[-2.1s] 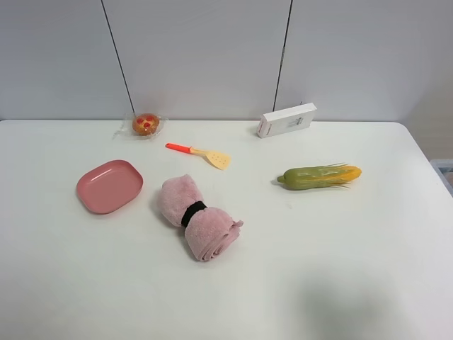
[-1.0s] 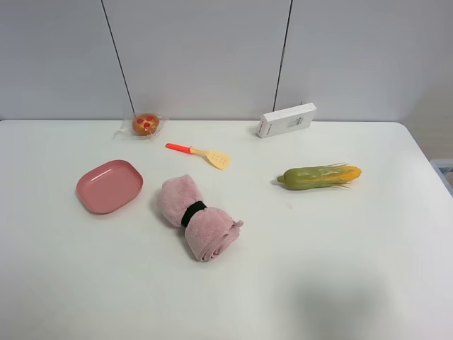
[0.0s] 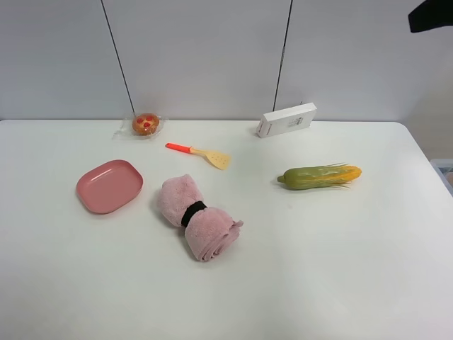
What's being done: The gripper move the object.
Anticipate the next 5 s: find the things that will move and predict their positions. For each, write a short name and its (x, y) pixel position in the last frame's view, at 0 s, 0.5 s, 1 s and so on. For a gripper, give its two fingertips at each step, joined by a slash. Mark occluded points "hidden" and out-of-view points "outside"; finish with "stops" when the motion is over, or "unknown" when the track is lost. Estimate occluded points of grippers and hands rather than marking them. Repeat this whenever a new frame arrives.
black robot gripper: (411, 31)/(409, 17) (335, 65)/(330, 54) (232, 116)/(227, 108) (214, 133)/(210, 126) (197, 149)/(193, 143) (194, 157)/(195, 146) (192, 164)/(196, 149) (189, 171)/(197, 152) (191, 169)/(198, 152) (193, 168)/(198, 155) (198, 161)/(200, 153)

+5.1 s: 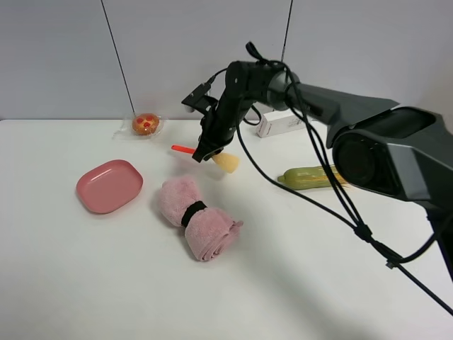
toy spatula with red handle and yellow blade: (207, 157) (225, 109) (282, 155) (339, 201) (354, 215) (342, 223) (331, 231) (324, 234) stops
black robot gripper: (198, 160)/(200, 152) (219, 110)/(217, 103) (280, 158)/(278, 149) (340, 206)/(339, 194) (355, 220)/(355, 208) (343, 228)/(342, 217) (330, 236)/(329, 227) (324, 238)/(322, 230) (325, 235)/(324, 227) (326, 242)/(326, 228) (320, 246)/(323, 215)

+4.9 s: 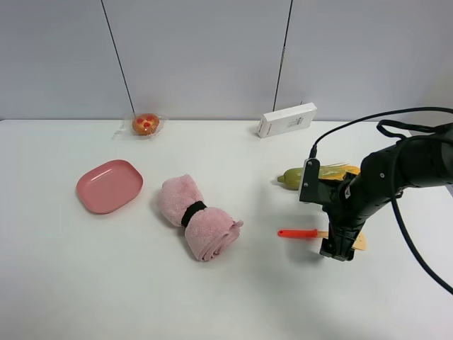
black robot gripper: (323, 253)/(326, 219) (309, 226)/(314, 203) (320, 170)/(322, 153) (343, 106)/(343, 91) outside outside outside outside outside outside outside

